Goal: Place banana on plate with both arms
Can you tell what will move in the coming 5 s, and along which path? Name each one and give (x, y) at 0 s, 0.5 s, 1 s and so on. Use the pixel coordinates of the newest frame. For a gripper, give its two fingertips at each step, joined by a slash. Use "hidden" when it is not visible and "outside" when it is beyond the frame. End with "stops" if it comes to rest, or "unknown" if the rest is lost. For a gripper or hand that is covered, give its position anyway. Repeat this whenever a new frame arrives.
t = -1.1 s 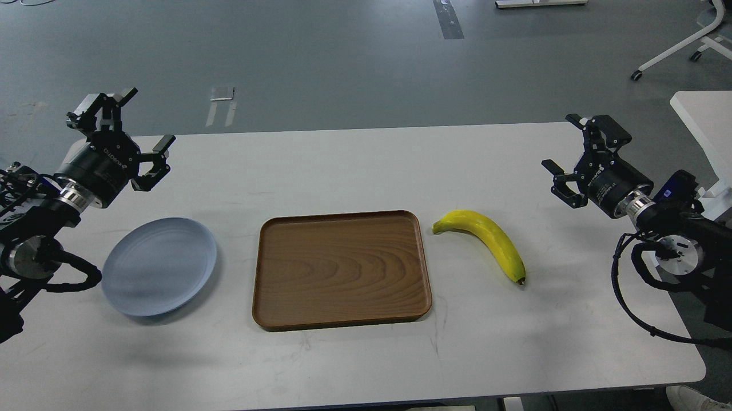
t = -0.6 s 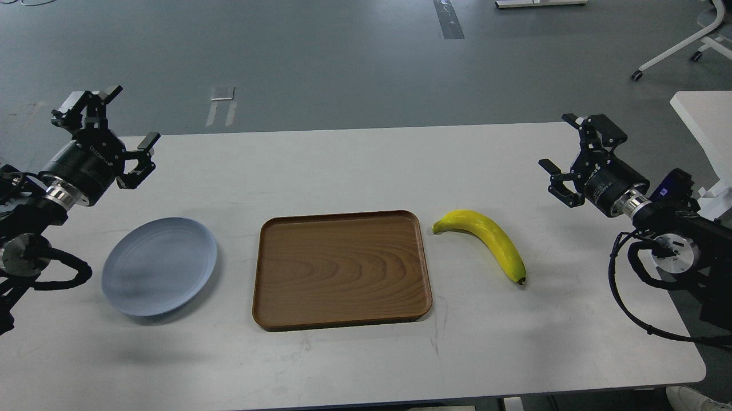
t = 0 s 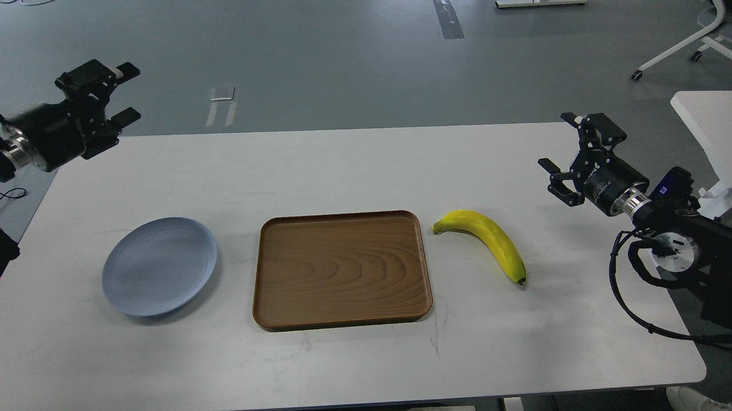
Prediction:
light blue plate: (159, 266) (159, 266) (159, 266) (159, 266) (157, 267) (157, 263) (237, 246) (323, 228) (348, 254) (347, 259) (349, 261)
robot's left gripper: (127, 57)/(133, 100) (181, 183)/(145, 175) (129, 224)/(88, 220) (122, 250)/(86, 250) (108, 251)/(108, 251) (112, 245)/(112, 245) (150, 169)/(150, 169) (293, 187)/(293, 187) (319, 215)/(319, 215) (317, 220)/(317, 220) (336, 206)/(305, 201)
robot's right gripper: (569, 118)/(546, 160) (566, 121)/(544, 163) (559, 124)/(538, 166) (559, 125)/(538, 166) (560, 125)/(539, 166) (559, 125)/(538, 166) (560, 123)/(539, 165) (571, 121)/(550, 163) (580, 123)/(558, 164) stops

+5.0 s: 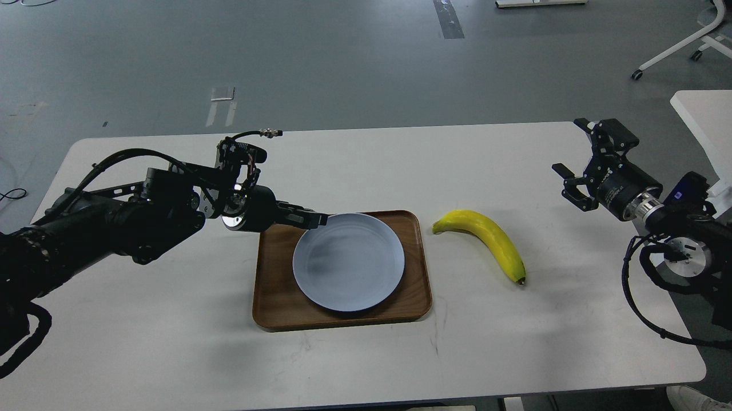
yellow banana: (487, 237) (487, 237) (487, 237) (487, 237) (487, 237) (489, 237) (488, 210) (432, 196) (374, 217) (363, 234) (359, 243)
robot's left gripper: (337, 204)/(306, 200) (208, 73)/(218, 118) (115, 100)/(148, 141) (117, 94)/(151, 136) (119, 94)/(152, 136) (119, 94)/(152, 136) (115, 93)/(149, 135) stops
robot's right gripper: (582, 124)/(560, 166) (578, 127)/(557, 168) (535, 130)/(541, 166) (498, 182)/(532, 181) (488, 230)/(520, 217) (502, 247)/(503, 246) (512, 222)/(512, 222) (440, 202)/(440, 202) (376, 241)/(376, 241) (382, 249)/(382, 249) (371, 255)/(384, 250)

